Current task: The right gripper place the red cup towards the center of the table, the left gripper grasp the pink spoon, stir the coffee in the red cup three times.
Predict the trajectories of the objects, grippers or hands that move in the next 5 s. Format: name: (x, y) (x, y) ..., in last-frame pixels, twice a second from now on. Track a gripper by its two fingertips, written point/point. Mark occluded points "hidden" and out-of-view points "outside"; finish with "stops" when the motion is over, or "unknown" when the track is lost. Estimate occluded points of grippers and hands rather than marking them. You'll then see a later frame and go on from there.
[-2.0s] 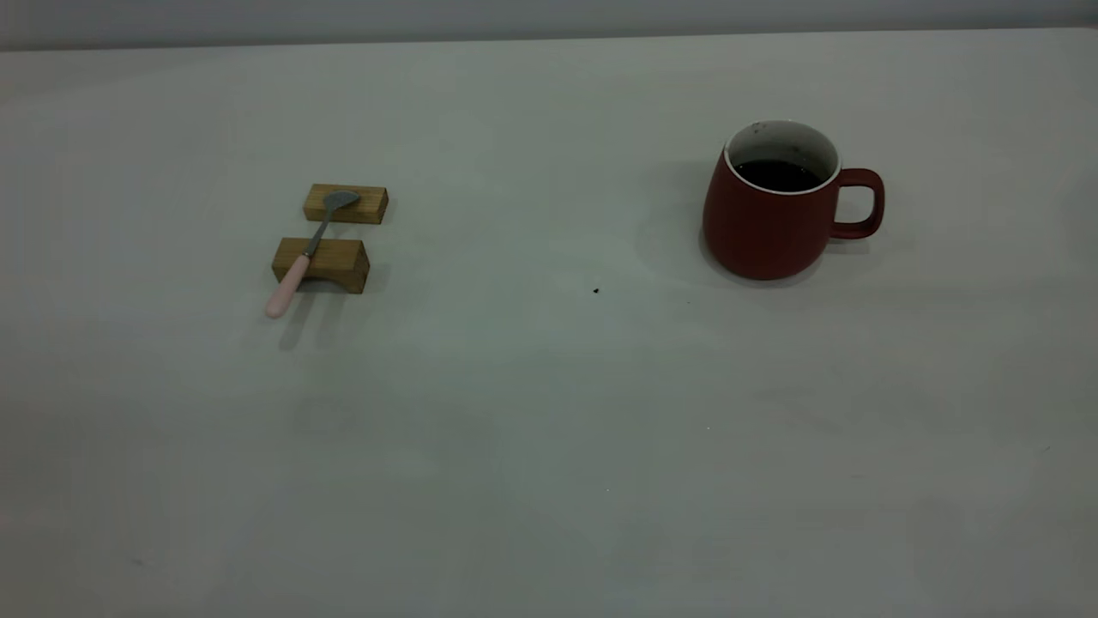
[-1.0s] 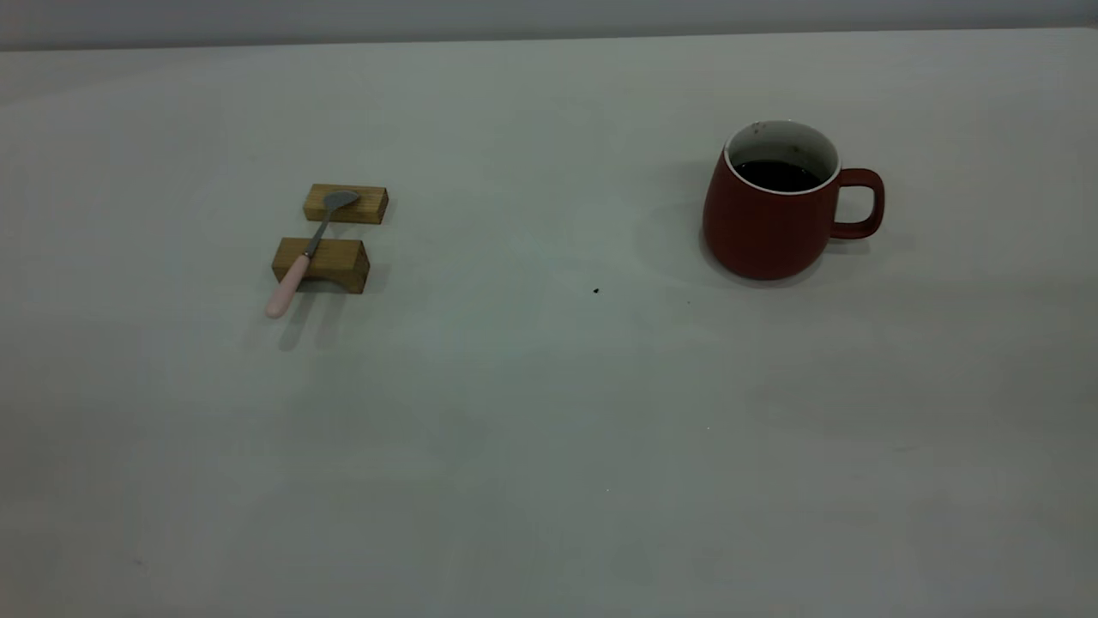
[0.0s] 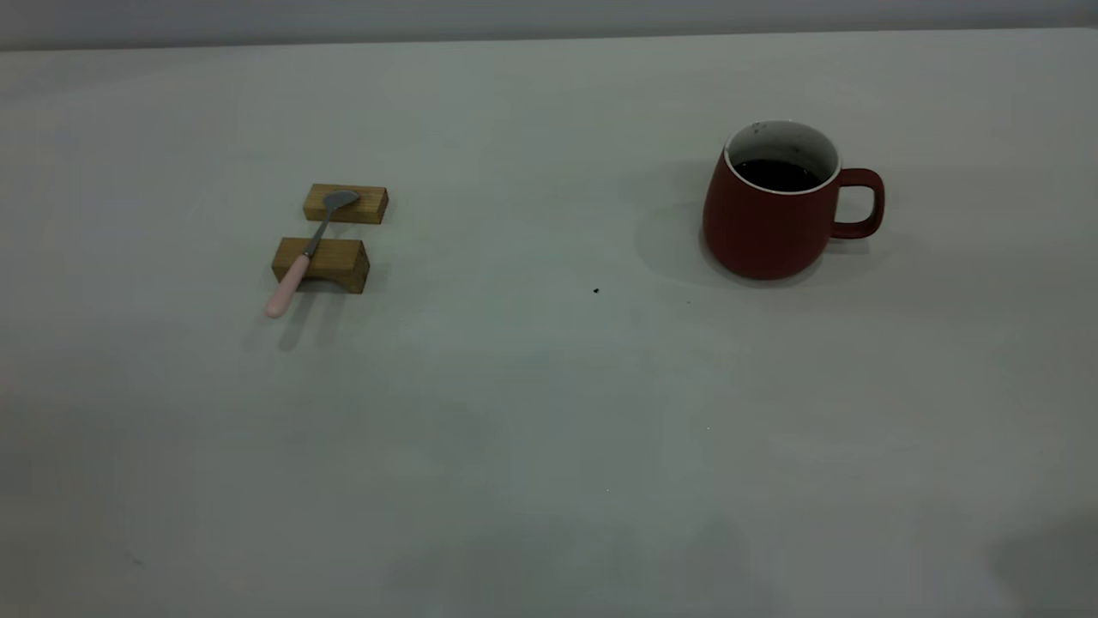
red cup: (779, 201) (779, 201) (779, 201) (724, 202) (669, 204) (612, 204) (556, 203) stops
robot's right gripper: outside (1017, 86)/(1082, 38) (920, 181)/(920, 122) (864, 241)/(862, 185) (743, 247)/(745, 189) (615, 232)/(622, 172) (622, 165)/(664, 126) (883, 214)/(976, 207) outside outside outside

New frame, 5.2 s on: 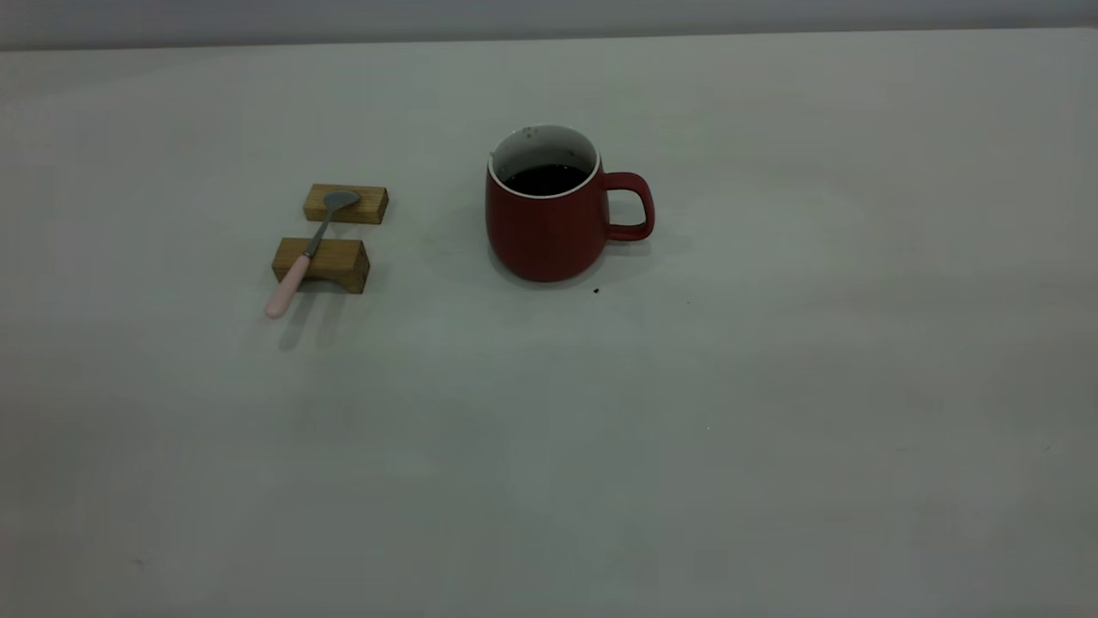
pink-handled spoon: (309, 254) (309, 254) (309, 254) (309, 254) (309, 254) (309, 254) (309, 254) (309, 254) (309, 253) (373, 182) (450, 99)
robot's left gripper: outside outside outside outside (148, 223)/(225, 212) (215, 245)/(283, 240) (254, 292)/(319, 293) (270, 324)/(324, 325) (288, 319)/(310, 319) (331, 212)/(349, 204) outside

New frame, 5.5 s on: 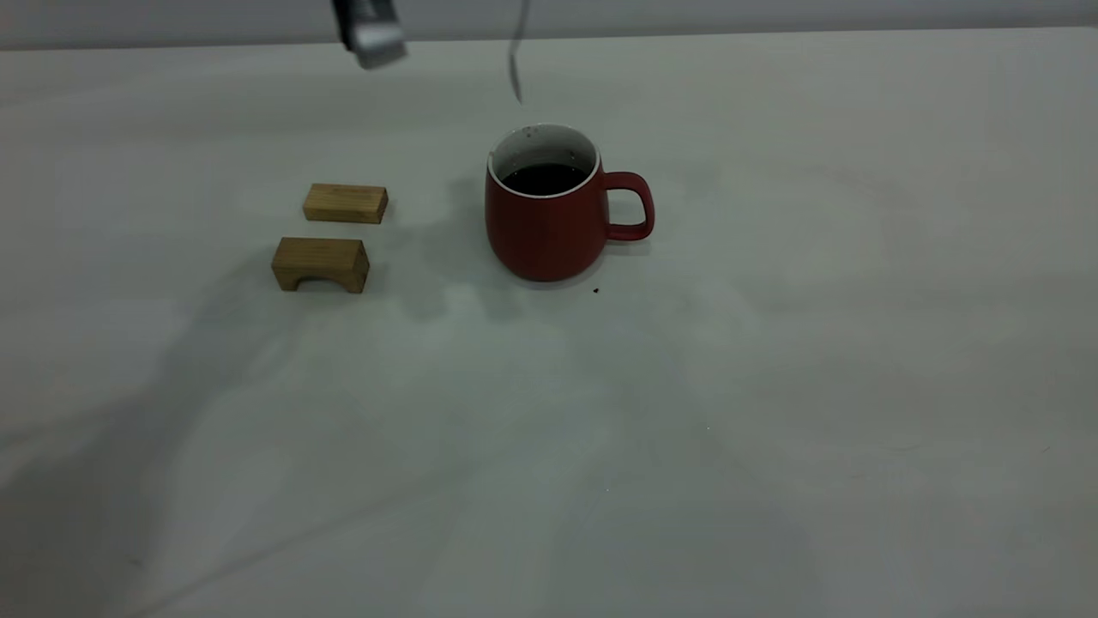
pink-handled spoon: (523, 19) (559, 101) (582, 125) (558, 108) (554, 144) (593, 132) (530, 127) (548, 132) (569, 154) (578, 160) (578, 160)
robot's left gripper: outside (630, 20)/(623, 10) (623, 89)/(618, 80) (635, 70)/(629, 61) (590, 94)/(586, 86) (661, 99)/(657, 90) (578, 79)/(574, 71) (587, 77)/(584, 68) (567, 72)/(571, 31) outside outside

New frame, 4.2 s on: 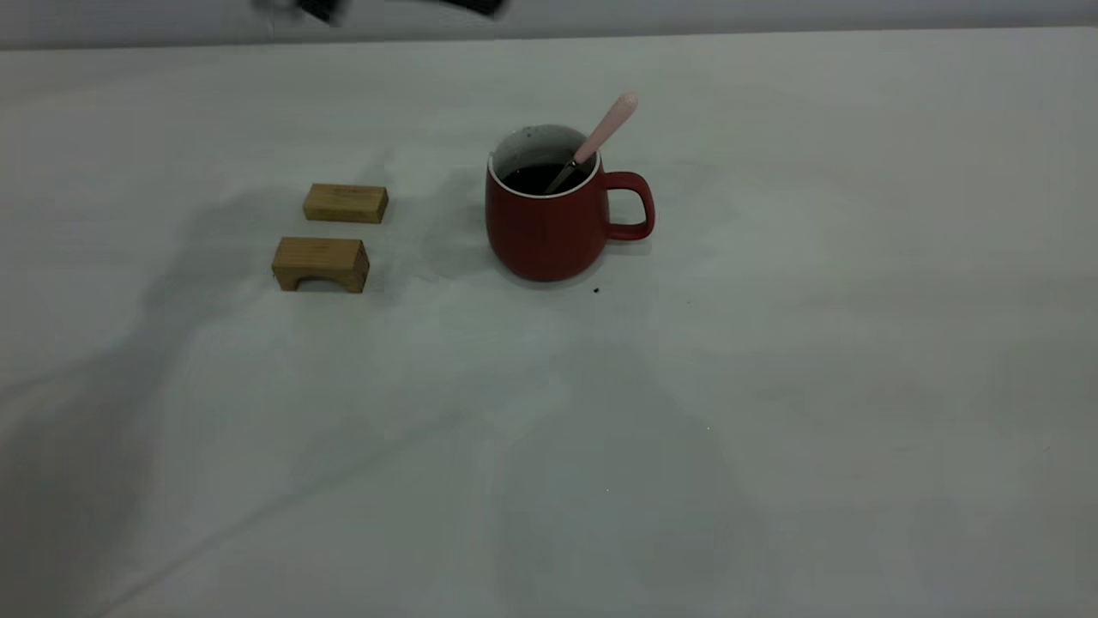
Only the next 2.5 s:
robot's left gripper: (499, 8)/outside outside outside outside outside outside

